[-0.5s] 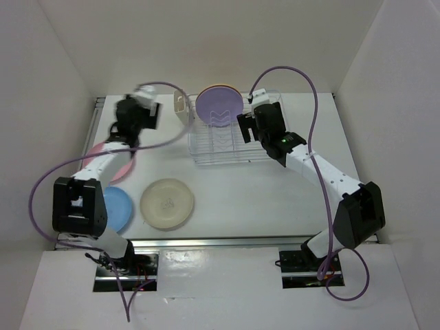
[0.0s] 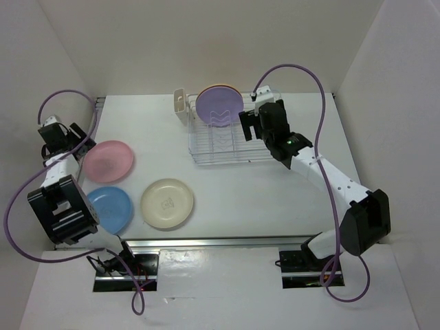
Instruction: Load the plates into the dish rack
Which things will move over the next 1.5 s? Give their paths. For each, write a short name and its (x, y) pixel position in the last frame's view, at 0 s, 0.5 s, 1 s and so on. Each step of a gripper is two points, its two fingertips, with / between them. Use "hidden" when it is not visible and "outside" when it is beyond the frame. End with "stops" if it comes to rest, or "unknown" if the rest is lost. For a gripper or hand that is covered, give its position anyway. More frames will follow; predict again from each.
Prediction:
robot's left gripper: (79, 152)/(93, 141) (81, 162)/(93, 151) (79, 166)/(91, 154) (90, 164)/(103, 154)

